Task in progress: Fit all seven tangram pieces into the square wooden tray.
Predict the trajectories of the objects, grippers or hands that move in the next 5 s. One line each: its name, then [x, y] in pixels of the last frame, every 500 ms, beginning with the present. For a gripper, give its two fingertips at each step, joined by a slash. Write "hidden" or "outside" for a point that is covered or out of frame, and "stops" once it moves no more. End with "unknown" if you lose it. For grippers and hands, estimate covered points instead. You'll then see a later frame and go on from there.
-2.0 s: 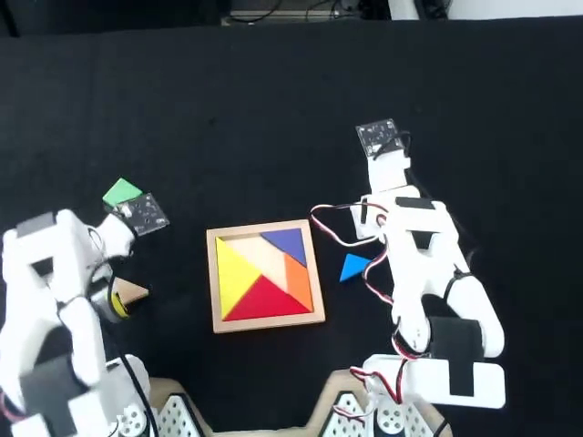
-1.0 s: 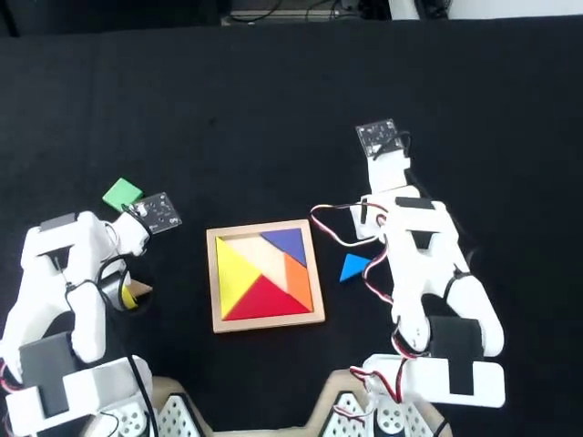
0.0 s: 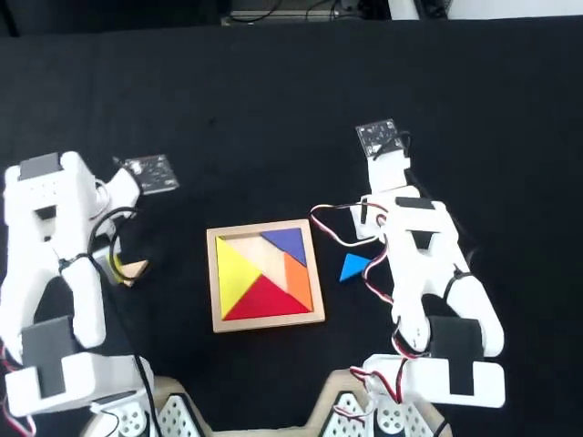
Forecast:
small tan triangle: [132, 271] [133, 271] [133, 270] [133, 270] [132, 269] [145, 259] [158, 250] [169, 244] [181, 238] [188, 235] [189, 234]
left gripper: [125, 281]/[109, 266] [138, 293]/[121, 269] [141, 297]/[125, 270] [136, 296]/[123, 269] [128, 291]/[122, 272] [135, 267]/[130, 253] [143, 246]/[139, 237] [158, 237]/[153, 231] [174, 228]/[167, 225] [183, 219]/[175, 218] [185, 212]/[178, 212]

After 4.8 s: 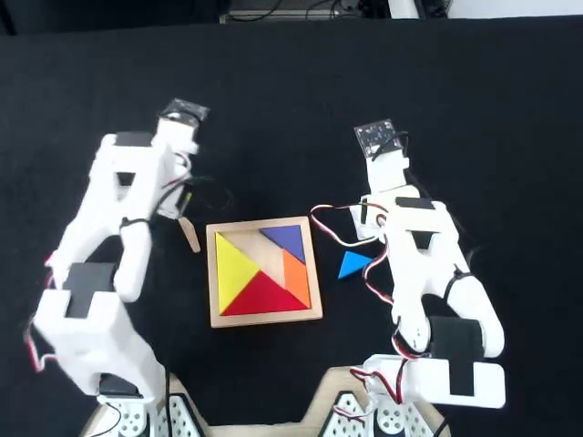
small tan triangle: [189, 234] [189, 234] hidden hidden [159, 225] [159, 229] [161, 231] stops
left gripper: [182, 213]/[175, 213] [189, 211]/[182, 210] [195, 251]/[188, 244] [141, 256]/[137, 246] [158, 189]/[146, 189] [181, 228]/[156, 218] [183, 239]/[159, 224] [181, 244]/[159, 225] [179, 248]/[159, 226] stops

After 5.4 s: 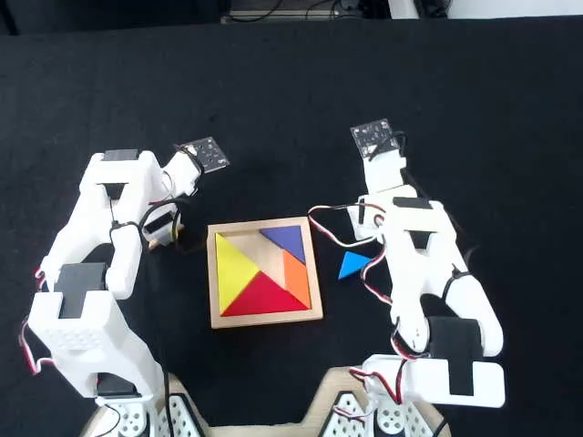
small tan triangle: [162, 231] [162, 232] [188, 226] [246, 249] [269, 259] [271, 263] [272, 266] [273, 267] [275, 269] [278, 272] [281, 277]
left gripper: [173, 241]/[159, 228] [173, 240]/[159, 228] [207, 217]/[187, 217] [257, 242]/[238, 241] [277, 253]/[259, 252] [278, 255]/[260, 254] [278, 256]/[261, 255] [279, 257]/[262, 257] [281, 258]/[264, 259] [280, 253]/[263, 256] [235, 226]/[213, 231]
right gripper: [384, 218]/[395, 217] [384, 218]/[395, 217] [384, 218]/[395, 217] [396, 218]/[407, 217] [401, 218]/[412, 218] stops

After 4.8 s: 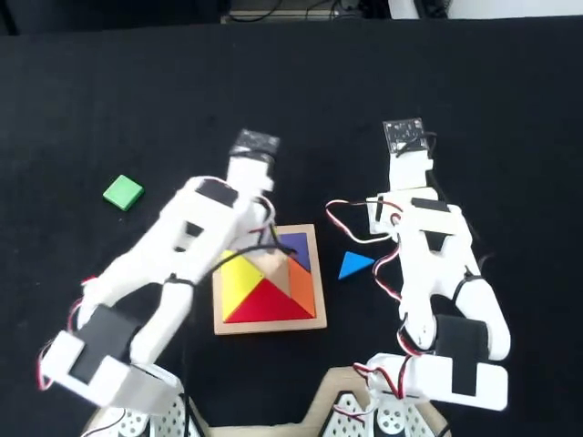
green square piece: [122, 192] hidden hidden hidden [119, 190] hidden hidden hidden [258, 267] [261, 259] [262, 258]
left gripper: [278, 244]/[259, 249] [170, 198]/[144, 202] [159, 198]/[133, 196] [148, 198]/[122, 189] [138, 198]/[111, 183] [184, 218]/[159, 207] [231, 238]/[206, 231] [278, 259]/[253, 255] [275, 271]/[251, 256] [278, 265]/[253, 250] [280, 263]/[254, 249]

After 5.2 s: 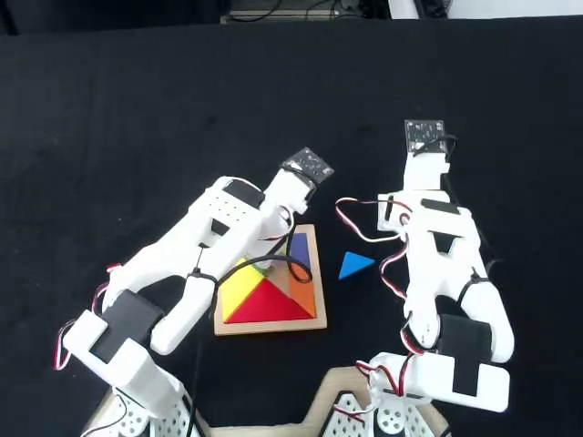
small tan triangle: [281, 277] [290, 288] stops
green square piece: [262, 259] [271, 266] [274, 263] [276, 260] [279, 258] [280, 262] stops
square wooden tray: [268, 280] [275, 290] stops
left gripper: [280, 264]/[254, 250] [289, 269]/[261, 256] [283, 263]/[257, 254] [278, 256]/[253, 252] [272, 249]/[250, 249] [267, 249]/[246, 248] [262, 248]/[242, 246] [262, 258]/[246, 255] [263, 264]/[251, 261] [270, 255]/[259, 254] [267, 253]/[257, 252]

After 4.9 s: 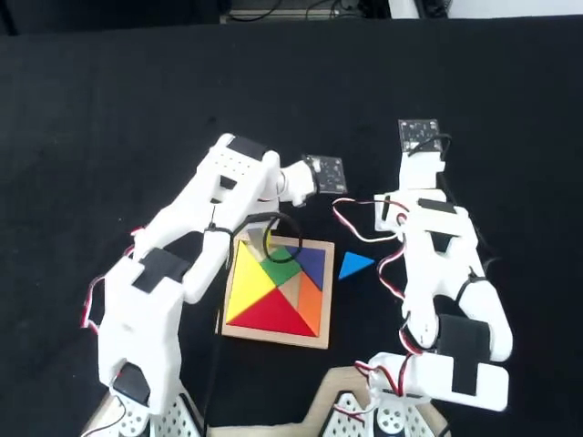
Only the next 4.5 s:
small tan triangle: [291, 289] [291, 289] [288, 275] [285, 261] [282, 258] stops
green square piece: [281, 266] [281, 266] [276, 253] [271, 239] [268, 236] [263, 241] stops
square wooden tray: [276, 290] [276, 290] [274, 277] [272, 263] [269, 260] [267, 263] stops
left gripper: [268, 253]/[258, 252] [264, 252]/[255, 250] [259, 243]/[250, 241] [253, 233]/[244, 231] [251, 230]/[242, 228] [252, 232]/[244, 230] [260, 198]/[244, 211] [182, 195]/[176, 217] [166, 205]/[166, 226] [183, 208]/[184, 228]
right gripper: [408, 218]/[419, 218] [408, 218]/[419, 218] [408, 218]/[419, 218] [408, 218]/[419, 218] [408, 218]/[419, 218] [408, 218]/[419, 218] [408, 218]/[419, 218] [404, 199]/[415, 197] [394, 243]/[401, 231] [382, 278]/[383, 258]

